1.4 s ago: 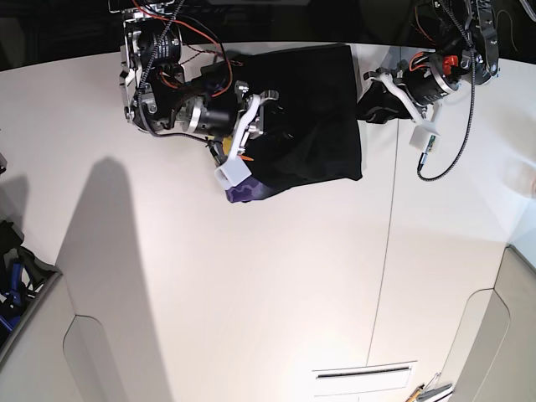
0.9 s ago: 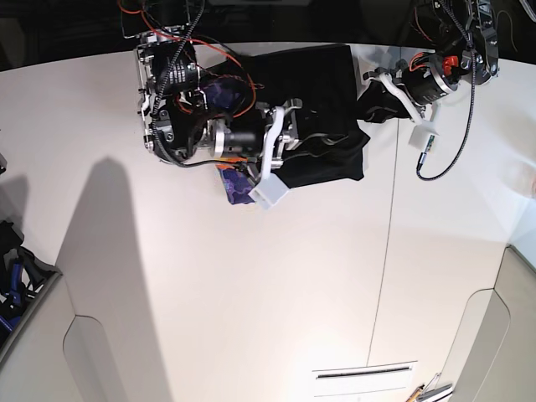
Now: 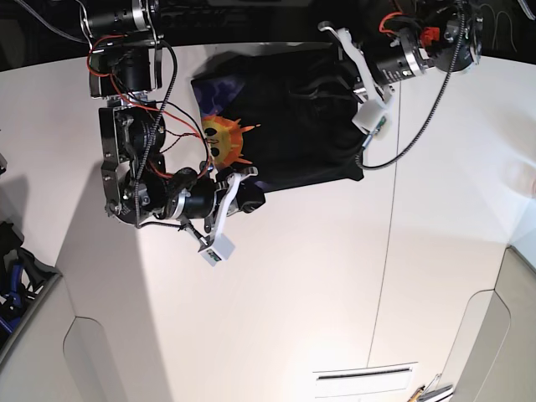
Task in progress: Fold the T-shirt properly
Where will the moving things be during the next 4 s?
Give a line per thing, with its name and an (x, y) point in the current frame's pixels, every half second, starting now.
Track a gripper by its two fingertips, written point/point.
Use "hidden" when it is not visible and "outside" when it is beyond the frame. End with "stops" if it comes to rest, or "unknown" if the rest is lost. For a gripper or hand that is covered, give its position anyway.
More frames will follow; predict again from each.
black T-shirt with orange sun print: (284, 120) (290, 128) (302, 128) (280, 135) (181, 160) (149, 157) stops
robot's left gripper: (292, 83)/(292, 82) (343, 145)/(343, 145) (400, 228)/(399, 228) (421, 203)/(420, 203) (417, 204)/(416, 204) (445, 219)/(444, 219) (477, 69)/(477, 68) outside (368, 12)/(367, 12)
robot's right gripper: (261, 201)/(261, 202) (245, 140)/(244, 140) (241, 217)/(240, 218) (297, 112)/(296, 112) (156, 138)/(155, 138) (90, 207)/(90, 207) (59, 43)/(59, 44) outside (179, 26)/(179, 26)

